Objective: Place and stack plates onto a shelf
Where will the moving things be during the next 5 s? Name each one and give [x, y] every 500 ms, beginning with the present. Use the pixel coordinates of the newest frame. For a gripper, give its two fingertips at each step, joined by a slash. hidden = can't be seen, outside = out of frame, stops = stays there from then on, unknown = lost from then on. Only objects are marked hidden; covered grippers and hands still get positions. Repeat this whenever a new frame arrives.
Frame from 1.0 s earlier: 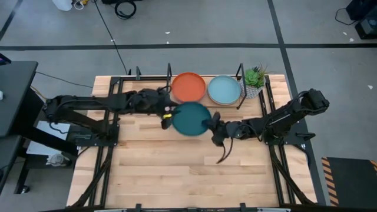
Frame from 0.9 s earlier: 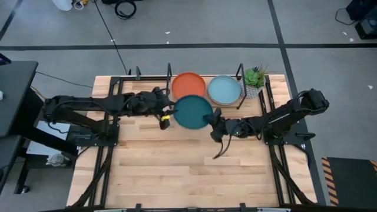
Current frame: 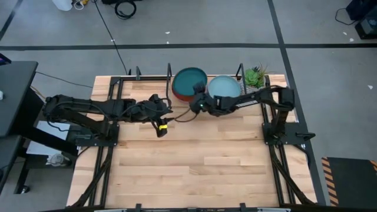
robot's left gripper: [173, 112]/[175, 118] [172, 115]/[174, 122] [171, 116]/[172, 123] [170, 117]/[171, 123] [170, 123]/[171, 130] [168, 126]/[169, 133] [159, 125]/[160, 131] [153, 122]/[154, 128] [151, 123]/[151, 129] stops
robot's right gripper: [196, 92]/[195, 89] [192, 96]/[191, 93] [192, 100]/[190, 96] [191, 101]/[190, 96] [197, 105]/[197, 102] [206, 114]/[207, 111] [218, 115]/[218, 112] [225, 115]/[226, 112] [229, 117]/[230, 114] stops

